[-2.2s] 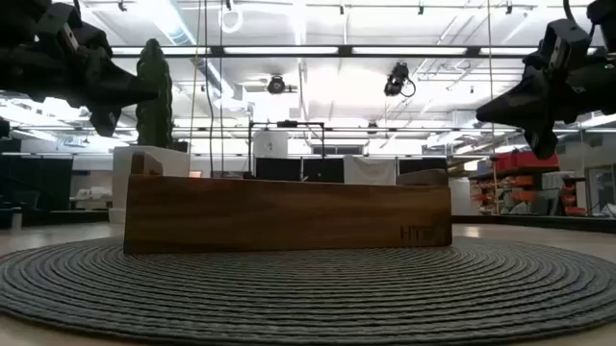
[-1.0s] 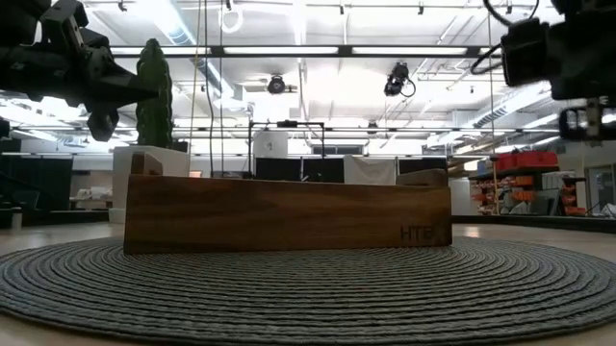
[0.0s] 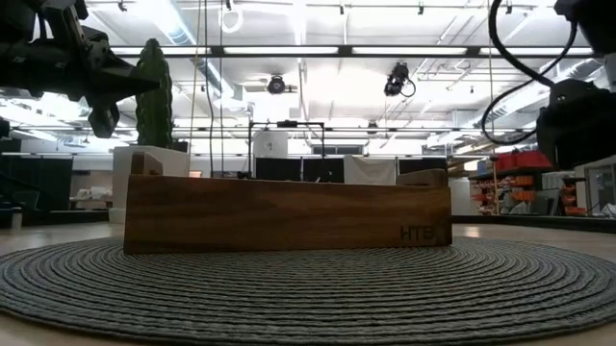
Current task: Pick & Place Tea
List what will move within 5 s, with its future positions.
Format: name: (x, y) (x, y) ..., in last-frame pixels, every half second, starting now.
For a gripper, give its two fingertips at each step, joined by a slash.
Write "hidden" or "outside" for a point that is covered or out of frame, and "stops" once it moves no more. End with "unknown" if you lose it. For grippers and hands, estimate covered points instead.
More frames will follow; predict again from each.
white and orange tea bag: hidden hidden (606, 227) (557, 209) (475, 179) (394, 149) (361, 148) (361, 167) (362, 185) (362, 193) (362, 194)
robot's right gripper: outside outside outside (547, 133)/(547, 133) (399, 49)/(399, 49) (366, 104)/(366, 104) (370, 136)/(370, 136) (371, 156)/(371, 156) (365, 173)/(365, 173) (369, 163)/(365, 159) (333, 105)/(335, 114)

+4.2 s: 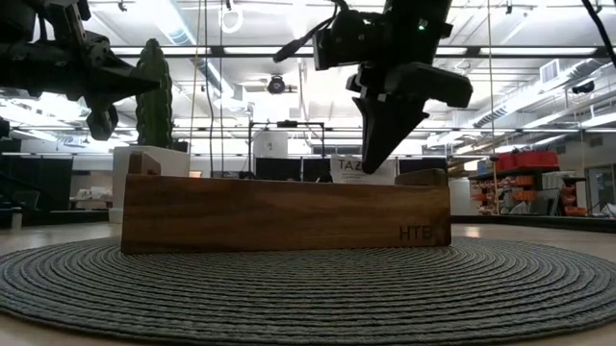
robot's right gripper: (366, 172)/(364, 171) (359, 135)/(355, 130) (330, 105)/(333, 119) (348, 154)/(346, 163) (362, 207)/(358, 211) (360, 218)/(355, 220) (367, 236)/(364, 236) (367, 209)/(367, 209) (358, 160)/(358, 160) (363, 107)/(363, 107) (372, 98)/(372, 98)

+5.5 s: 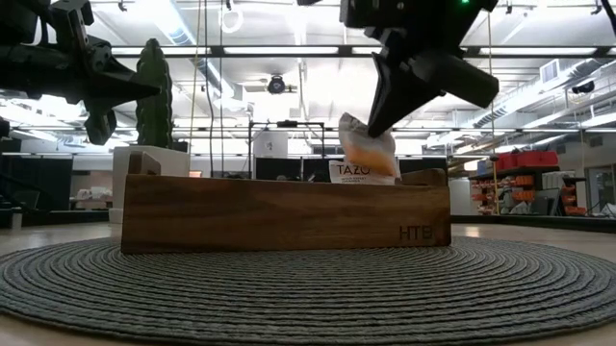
white and orange tea bag: (369, 147) (370, 155) (369, 168) (372, 204) stops
robot's left gripper: (161, 92)/(161, 89) (161, 92)/(161, 89) (161, 92)/(161, 89) (161, 92)/(161, 89) (162, 82)/(162, 79) (163, 81)/(162, 78) (163, 81)/(162, 78) (163, 80)/(162, 76) (168, 101)/(168, 99) (225, 86)/(225, 81) (261, 149)/(262, 137)
robot's right gripper: (371, 135)/(371, 135) (372, 142)/(372, 141) (370, 144)/(367, 140) (372, 142)/(366, 132) (354, 100)/(356, 99) (292, 81)/(293, 82) (269, 84)/(269, 84) (264, 129)/(264, 129) (274, 64)/(274, 64) outside outside

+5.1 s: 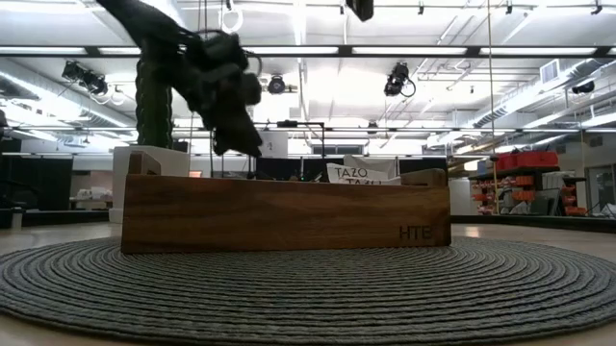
white and orange tea bag: hidden hidden hidden hidden hidden hidden (318, 79) (321, 70) (325, 59) (334, 51) (357, 36)
robot's left gripper: (261, 156)/(262, 145) (267, 197)/(267, 192) (256, 215)/(254, 214) (250, 230)/(248, 230) (260, 219)/(260, 219) (294, 156)/(294, 156) (314, 80)/(314, 80) (331, 48)/(331, 48) (331, 46)/(331, 46) (331, 38)/(331, 38) outside
robot's right gripper: outside outside outside outside outside (344, 18)/(345, 19) (356, 23)/(361, 29) (341, 21)/(356, 50) (339, 30)/(349, 50) (346, 36)/(346, 36) (372, 21)/(372, 21)

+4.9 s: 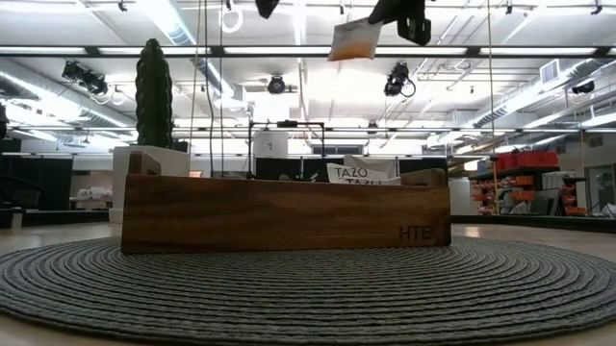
white and orange tea bag: (355, 39) (362, 24) (371, 61) (380, 110) (386, 163) (383, 189) (377, 196) stops
robot's left gripper: outside outside outside outside outside outside outside outside outside outside (46, 104)/(39, 90)
robot's right gripper: (369, 23)/(369, 23) (378, 5)/(378, 5) (388, 22)/(388, 22) (392, 94)/(392, 94) (386, 127)/(386, 127) (397, 161)/(392, 162) (374, 114)/(365, 121) (325, 38)/(325, 39) (328, 4)/(328, 4) (327, 8)/(327, 8) (328, 17)/(328, 17)

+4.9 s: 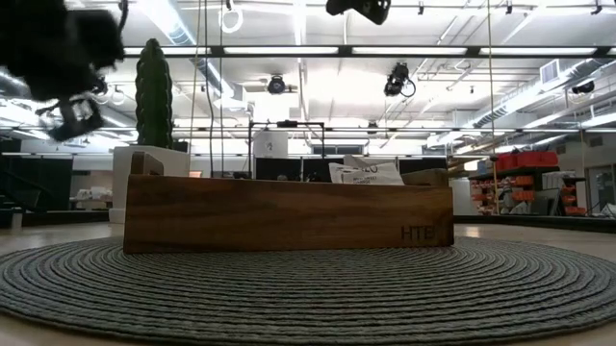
white and orange tea bag: hidden hidden hidden hidden hidden hidden (36, 153) (137, 77) (218, 37) (242, 37) (246, 39)
robot's left gripper: (86, 88)/(81, 75) outside outside outside outside outside (39, 142)/(39, 142) (149, 61)/(149, 61) (214, 35)/(214, 35) (234, 39)/(234, 39) (238, 36)/(238, 36)
robot's right gripper: (328, 13)/(328, 13) (326, 20)/(326, 20) (327, 21)/(327, 21) (329, 23)/(329, 23) (330, 24)/(330, 24) (330, 24)/(330, 24) outside outside outside/(269, 20) outside/(262, 32) (248, 11)/(257, 34)

